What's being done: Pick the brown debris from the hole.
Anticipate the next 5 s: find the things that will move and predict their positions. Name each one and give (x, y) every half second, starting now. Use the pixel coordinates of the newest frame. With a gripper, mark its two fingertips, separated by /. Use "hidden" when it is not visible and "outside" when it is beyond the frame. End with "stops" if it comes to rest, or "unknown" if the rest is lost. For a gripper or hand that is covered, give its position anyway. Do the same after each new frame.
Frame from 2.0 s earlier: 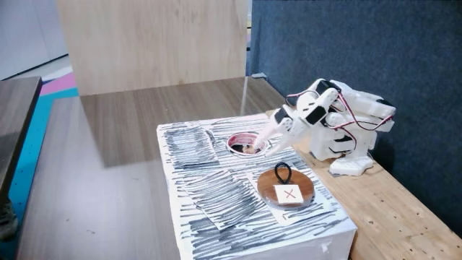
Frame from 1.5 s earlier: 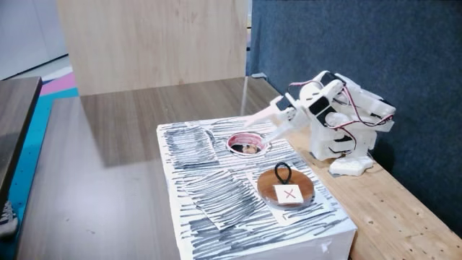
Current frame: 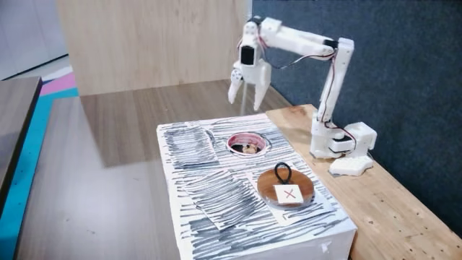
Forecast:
gripper: (252, 111)/(235, 108) (238, 120)/(223, 117) (242, 122)/(228, 120) (253, 130)/(239, 130) (250, 135)/(236, 136) (251, 137)/(237, 138) (246, 129)/(231, 128) (244, 129)/(229, 127) (248, 131)/(232, 127) (253, 141)/(238, 137) (251, 142)/(236, 138)

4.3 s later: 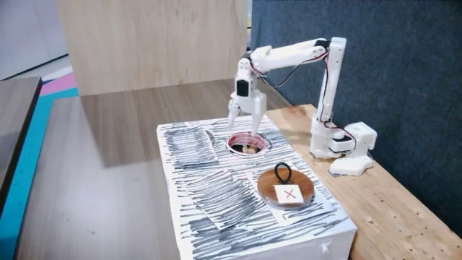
gripper: (248, 135)/(233, 131) (252, 141)/(237, 137) (253, 146)/(238, 142) (250, 148)/(235, 143) (251, 150)/(237, 146) (250, 151)/(236, 146) (250, 152)/(236, 147) (243, 156)/(229, 150) (242, 155)/(238, 153) (242, 155)/(242, 155) (242, 155)/(242, 155)

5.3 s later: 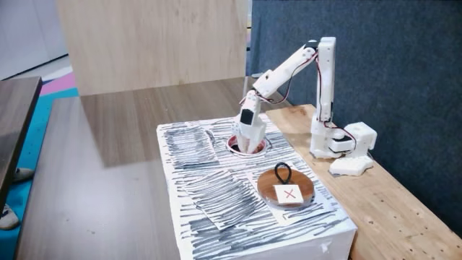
brown ginger-like debris: hidden (249, 149) (247, 149) (247, 147) (246, 145) (247, 143) (250, 145) (254, 148) (241, 169) (233, 172) (232, 171)
gripper: (241, 154)/(241, 154) (241, 155)/(231, 150) (243, 152)/(232, 147) (244, 151)/(237, 147) (243, 150)/(242, 150) (237, 141)/(236, 140) (236, 122)/(236, 122) (245, 158)/(244, 158) (248, 162)/(246, 162) (248, 163)/(227, 157) (248, 163)/(226, 157)

